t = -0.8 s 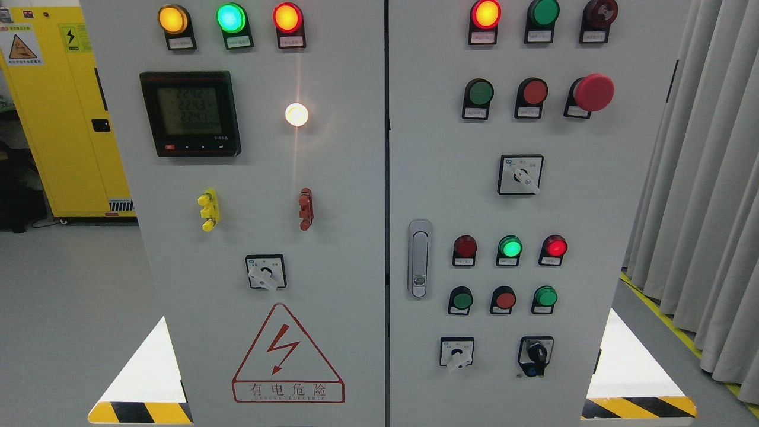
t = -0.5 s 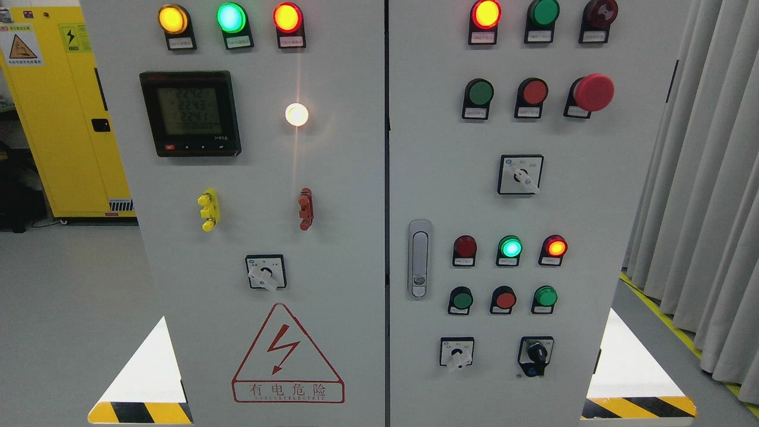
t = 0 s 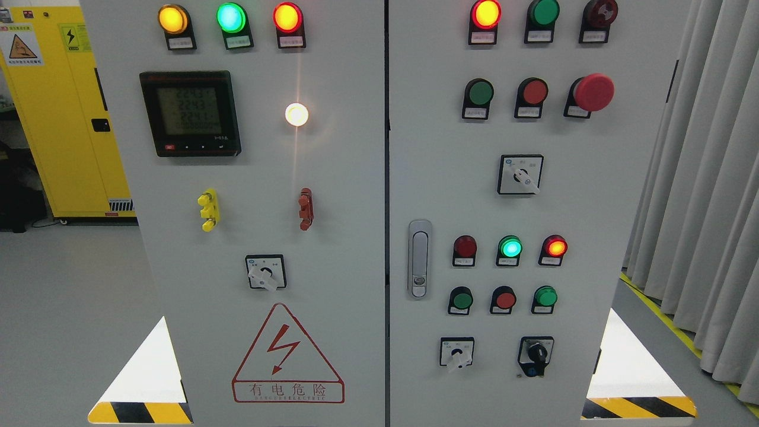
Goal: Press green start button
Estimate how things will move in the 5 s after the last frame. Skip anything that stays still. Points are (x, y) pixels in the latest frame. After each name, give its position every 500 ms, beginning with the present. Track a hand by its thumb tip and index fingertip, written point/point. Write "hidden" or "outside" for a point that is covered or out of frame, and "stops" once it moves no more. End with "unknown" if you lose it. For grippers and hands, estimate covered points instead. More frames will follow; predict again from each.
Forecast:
robot hand: outside outside outside outside outside outside (468, 426)/(461, 389) (467, 412)/(461, 350) (466, 395)/(461, 320) (465, 380)/(463, 307) (466, 374)/(467, 303)

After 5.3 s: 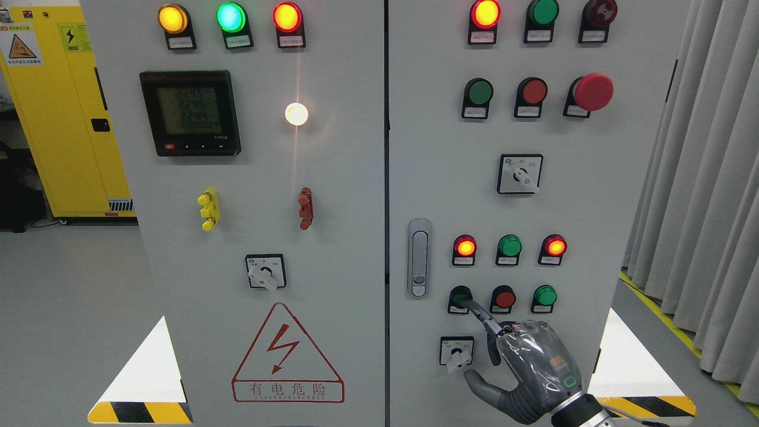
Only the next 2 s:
robot hand: (466, 372)/(466, 302) (468, 377)/(469, 305) (468, 387)/(472, 312) (468, 416)/(475, 332) (499, 422)/(498, 339)

